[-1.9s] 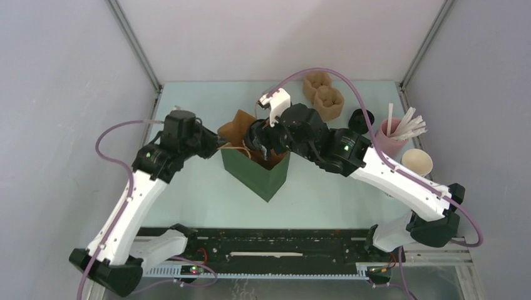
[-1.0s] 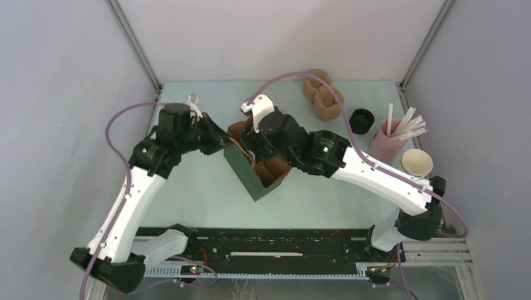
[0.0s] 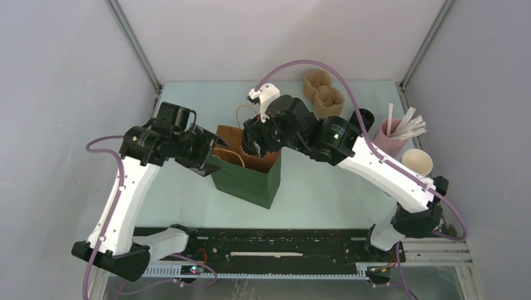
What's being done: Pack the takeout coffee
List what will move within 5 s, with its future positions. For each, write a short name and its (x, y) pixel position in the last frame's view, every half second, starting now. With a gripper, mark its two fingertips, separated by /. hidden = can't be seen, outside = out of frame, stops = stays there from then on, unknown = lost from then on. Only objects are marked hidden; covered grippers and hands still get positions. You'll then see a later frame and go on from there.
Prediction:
green paper bag: (245, 166) (245, 166) (247, 165) (258, 157) (265, 156) (261, 158) (263, 163) (265, 170) (268, 173) (268, 178) (267, 180)
black lidded coffee cup: (254, 140) (253, 141) (251, 142) (251, 140) (258, 142) (256, 152) (254, 152) (261, 161) (262, 163) (259, 158) (256, 159)
robot's left gripper: (221, 167)/(229, 148) (221, 166)/(225, 157) (221, 162)/(221, 161) (228, 147)/(228, 147) (240, 146)/(240, 146) (244, 150)/(244, 150) (239, 154)/(239, 154) (239, 156)/(239, 156) (242, 154)/(242, 154) (241, 161)/(241, 161) (239, 168)/(239, 168)
robot's right gripper: (252, 141)/(270, 128) (251, 142)/(269, 128) (251, 143)/(268, 129) (249, 141)/(266, 126) (253, 144)/(271, 129) (258, 158)/(273, 142) (249, 152)/(264, 136) (256, 165)/(268, 146) (259, 175)/(269, 155) (255, 159)/(270, 144) (251, 159)/(267, 145)

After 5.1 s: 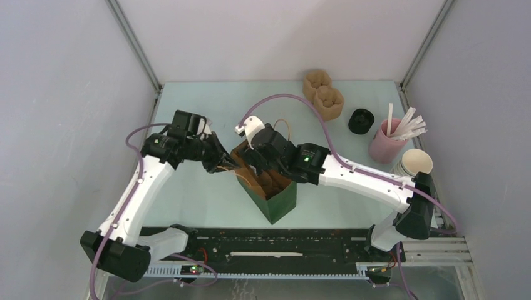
green paper bag: (266, 180) (281, 163) (280, 164) (278, 166) (276, 167) (275, 168) (278, 167) (280, 167) (280, 167) (279, 167) (276, 165)
black lidded coffee cup: (255, 159) (262, 143) (263, 147) (263, 150) (261, 150) (261, 151) (268, 152) (275, 152) stops
robot's left gripper: (239, 167)/(239, 167) (256, 146)/(256, 146) (257, 146)/(257, 146) (254, 153)/(254, 153) (250, 155)/(250, 155) (245, 154)/(251, 151) (224, 141)/(241, 133) (231, 116)/(251, 113) (253, 116)/(270, 117) (261, 122)/(271, 124) (262, 120)/(262, 120)
robot's right gripper: (251, 160)/(266, 145) (261, 144)/(277, 130) (265, 147)/(281, 134) (261, 150)/(276, 137) (257, 147)/(273, 134) (256, 152)/(271, 138) (261, 153)/(276, 139) (268, 154)/(283, 141) stops

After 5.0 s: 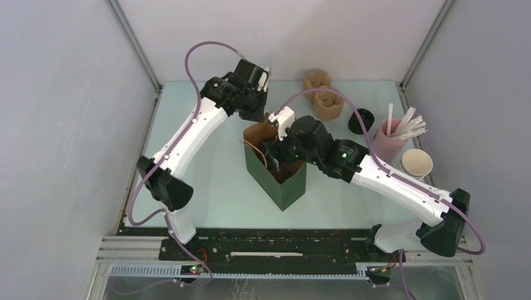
green paper bag: (275, 165) (279, 154) (267, 148) (270, 151) (271, 155) (268, 158) (271, 158) (273, 158) stops
black lidded coffee cup: (273, 153) (277, 145) (271, 145) (267, 154) (264, 163) (261, 170) (265, 168) (269, 164) (268, 161) stops
robot's left gripper: (263, 120)/(263, 120) (264, 117)/(264, 117) (262, 127)/(262, 127) (259, 130)/(259, 130) (255, 136)/(255, 136) (261, 133)/(261, 133) (258, 135)/(258, 135) stops
robot's right gripper: (267, 155)/(282, 142) (273, 149)/(288, 136) (267, 153)/(281, 137) (258, 167)/(269, 149) (255, 168)/(267, 149) (254, 171)/(266, 152) (261, 167)/(274, 149) (266, 167)/(279, 150) (260, 153)/(274, 137) (257, 157)/(269, 140) (261, 161)/(270, 142)

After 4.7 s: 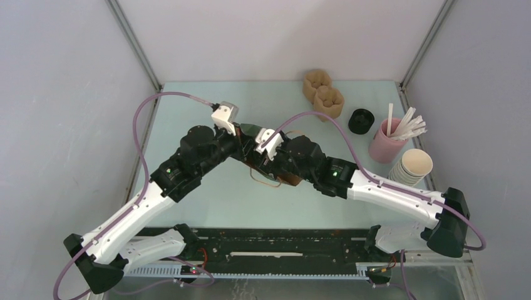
robot's left gripper: (256, 137)/(256, 137) (258, 140)/(258, 140) (259, 140)/(259, 140) (260, 140)/(260, 140) (260, 139)/(260, 139) (260, 136)/(260, 136) (258, 134)/(258, 134) (257, 136)/(257, 136) (257, 139)/(257, 139) (253, 140)/(253, 140) (248, 144)/(248, 144)

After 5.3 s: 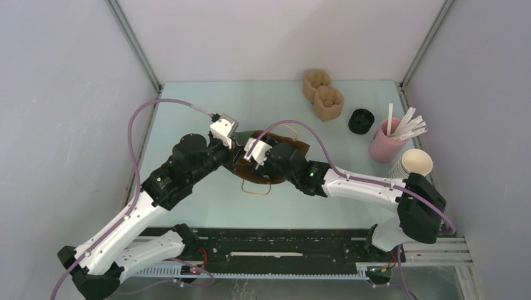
green paper bag: (269, 156) (257, 153) (243, 149) (242, 146) (241, 144) (242, 143) (244, 144) stops
black lidded coffee cup: (265, 163) (261, 161) (252, 155) (250, 148) (251, 142) (254, 138) (257, 139) (260, 141) stops
robot's left gripper: (246, 146)/(246, 146) (240, 146)/(240, 146) (219, 146)/(232, 147) (195, 143)/(215, 143) (190, 144)/(210, 143) (186, 143)/(206, 142) stops
robot's right gripper: (259, 165)/(268, 148) (256, 163)/(264, 146) (248, 160)/(257, 144) (247, 155)/(257, 140) (248, 151)/(258, 137) (247, 148)/(257, 135) (249, 151)/(261, 136) (248, 149)/(262, 132) (248, 145)/(263, 128) (247, 139)/(263, 122) (250, 133)/(266, 115)

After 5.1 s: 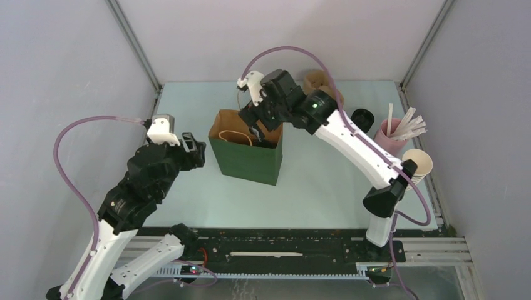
white wrapped straw: (389, 124) hidden (389, 124) (389, 124) (389, 124) (389, 124) (390, 123) (387, 121) (341, 101) (301, 86) (263, 104)
robot's left gripper: (184, 143)/(204, 142) (176, 135)/(198, 133) (161, 128)/(187, 125) (150, 125)/(181, 124) (149, 124)/(181, 124) (154, 118)/(186, 120) (154, 118)/(187, 120) (156, 118)/(189, 120) stops
robot's right gripper: (252, 130)/(269, 112) (312, 124)/(337, 105) (367, 110)/(397, 111) (382, 110)/(407, 116) (382, 108)/(401, 112) (385, 107)/(397, 110) (391, 107)/(396, 108) (394, 105)/(394, 105) (369, 81)/(369, 81) (320, 68)/(320, 68) (280, 83)/(280, 83)

